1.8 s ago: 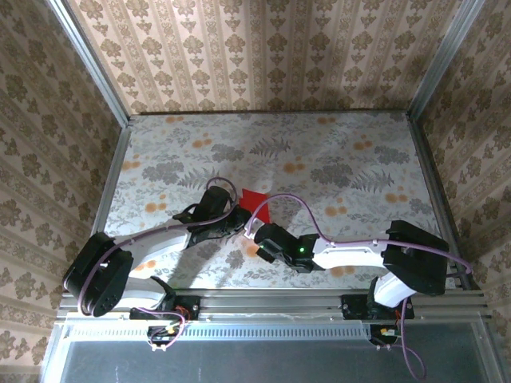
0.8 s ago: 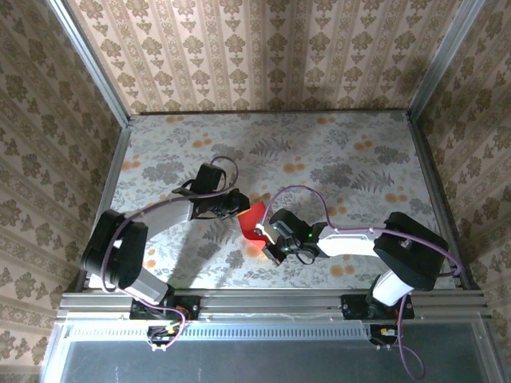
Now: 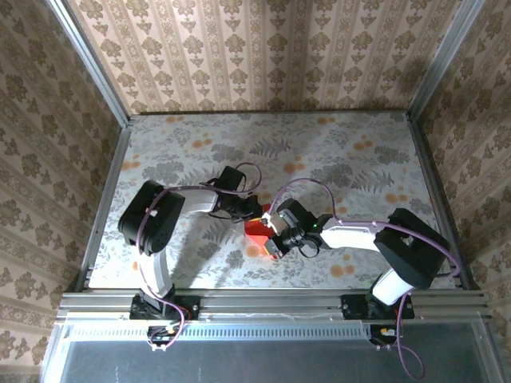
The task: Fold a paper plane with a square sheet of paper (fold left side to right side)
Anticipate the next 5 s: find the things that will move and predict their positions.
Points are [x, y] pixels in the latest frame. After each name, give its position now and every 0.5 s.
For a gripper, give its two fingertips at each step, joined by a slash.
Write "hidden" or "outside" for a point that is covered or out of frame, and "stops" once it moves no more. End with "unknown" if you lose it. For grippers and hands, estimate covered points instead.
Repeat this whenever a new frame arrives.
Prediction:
robot's left gripper: [263, 217]/[263, 217] [263, 217]/[263, 217] [263, 217]/[263, 217] [264, 217]/[264, 217] [264, 217]/[264, 217] [264, 206]/[264, 206] [255, 220]/[255, 220] [261, 232]/[261, 232] [260, 236]/[260, 236] stops
robot's right gripper: [267, 246]/[267, 246] [270, 242]/[271, 242] [272, 242]/[273, 241] [271, 241]/[272, 241] [272, 242]/[272, 242] [270, 242]/[271, 241] [269, 242]/[271, 241] [268, 242]/[270, 241] [268, 242]/[270, 241] [267, 242]/[270, 241] [271, 238]/[277, 235]

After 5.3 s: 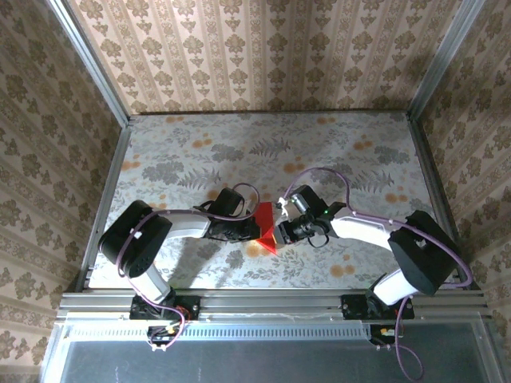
robot's right gripper: [275, 237]/[279, 236] [268, 247]/[269, 247] [268, 251]/[269, 251] [268, 253]/[269, 253] [270, 256]/[270, 256] [270, 252]/[271, 252] stops

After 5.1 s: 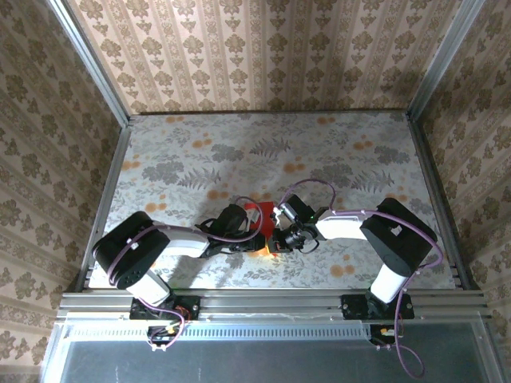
robot's left gripper: [265, 243]/[265, 243] [258, 235]/[258, 235] [243, 223]/[243, 223] [244, 216]/[244, 216] [257, 234]/[257, 234] [257, 234]/[257, 234] [257, 234]/[257, 234] [257, 234]/[257, 234] [257, 235]/[257, 235] [258, 235]/[258, 235] [257, 221]/[263, 221]
robot's right gripper: [271, 252]/[272, 252] [271, 252]/[272, 252] [271, 251]/[271, 251] [271, 251]/[271, 251] [271, 251]/[271, 251] [270, 250]/[271, 250] [267, 246]/[267, 246] [261, 243]/[262, 243] [266, 248]/[267, 248] [280, 247]/[280, 247] [277, 233]/[285, 232]

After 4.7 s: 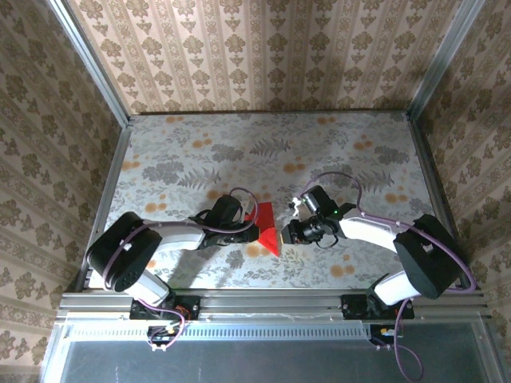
robot's left gripper: [259, 234]/[259, 234] [248, 216]/[256, 215] [238, 218]/[247, 217] [231, 217]/[242, 213] [238, 217]/[249, 212] [249, 212]/[252, 211] [252, 208]/[252, 208] stops
robot's right gripper: [283, 240]/[287, 240] [273, 233]/[281, 232] [271, 232]/[275, 232] [273, 225]/[273, 225] [275, 224]/[275, 224] [275, 224]/[275, 224] [284, 223]/[290, 222] [270, 241]/[284, 234] [261, 242]/[275, 233] [263, 238]/[273, 230] [269, 233]/[270, 232]

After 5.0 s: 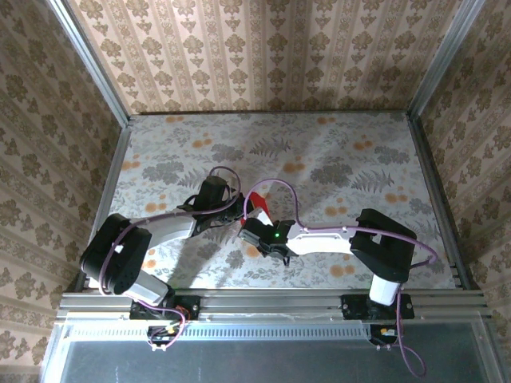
robot's left gripper: [254, 208]/[254, 208] [228, 200]/[234, 196] [225, 210]/[231, 206] [235, 218]/[241, 214] [247, 223]/[254, 220] [251, 222]/[258, 218] stops

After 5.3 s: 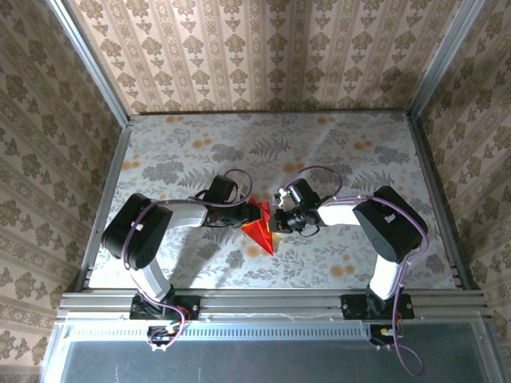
robot's right gripper: [269, 228]/[270, 229] [269, 229]/[270, 229] [269, 229]/[270, 229] [269, 229]/[269, 229] [268, 229]/[269, 229] [267, 228]/[269, 228] [272, 222]/[276, 223] [266, 240]/[266, 240] [268, 249]/[269, 249] stops

